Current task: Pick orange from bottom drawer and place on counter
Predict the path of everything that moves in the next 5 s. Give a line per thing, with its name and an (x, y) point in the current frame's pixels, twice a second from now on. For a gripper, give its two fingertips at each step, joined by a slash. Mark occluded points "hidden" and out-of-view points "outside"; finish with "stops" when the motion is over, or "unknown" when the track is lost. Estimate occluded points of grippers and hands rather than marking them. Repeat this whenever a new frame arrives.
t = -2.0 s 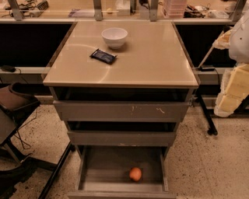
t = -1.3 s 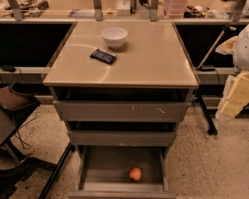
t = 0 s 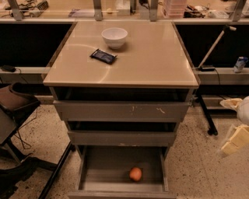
robot gripper with padded fingers: (219, 155)/(220, 103) (203, 163)/(207, 114) (183, 168)/(191, 124) (160, 172)/(173, 134) (138, 176)/(154, 143) (137, 172)/(156, 141) (137, 168)/(158, 137) (133, 167)/(156, 140) (129, 167)/(154, 143) (128, 167)/(154, 147) (128, 166)/(155, 147)

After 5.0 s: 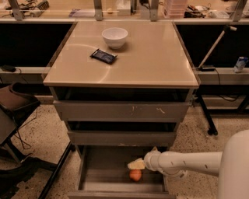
orange: (135, 174) (135, 174) (135, 174) (135, 174) (135, 174) (135, 174) (135, 174) (136, 174) (141, 172) (148, 169) (154, 167)
robot gripper with padded fingers: (128, 166)/(155, 147) (127, 170)/(152, 154) (127, 176)/(150, 163) (126, 178)/(150, 164) (123, 180)/(148, 167) (123, 180)/(148, 167) (125, 180)/(146, 168) (128, 178)/(143, 170) (133, 176)/(147, 169) (139, 174)/(154, 167) (144, 171)/(161, 165)

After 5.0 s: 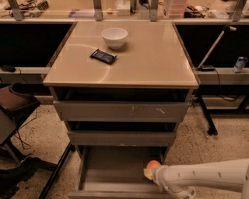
orange: (154, 167) (156, 166) (159, 165) (165, 166) (179, 174) (182, 175) (183, 170) (179, 141) (200, 122) (205, 117) (209, 112)
robot gripper with padded fingers: (144, 171)/(161, 165) (147, 170)/(164, 164) (149, 169)/(166, 162) (155, 170)/(173, 164) (168, 176)/(188, 171) (170, 178)/(191, 173) (170, 171)/(192, 168) (166, 141)/(189, 139) (184, 120)/(210, 122) (189, 115)/(215, 118) (194, 110)/(220, 113)

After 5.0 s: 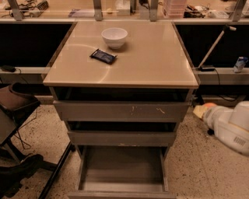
orange: (209, 112) (211, 86) (213, 60) (211, 22) (195, 6) (184, 17) (173, 28) (170, 47) (167, 66) stops
robot gripper with padded fingers: (194, 110)/(220, 113) (196, 84)/(222, 87) (197, 59)/(224, 61) (189, 23)/(225, 23) (171, 9)/(210, 5) (164, 20)/(197, 17) (156, 30)/(183, 28) (155, 49)/(180, 46) (153, 68)/(176, 65) (153, 69)/(177, 65) (152, 69)/(178, 65)

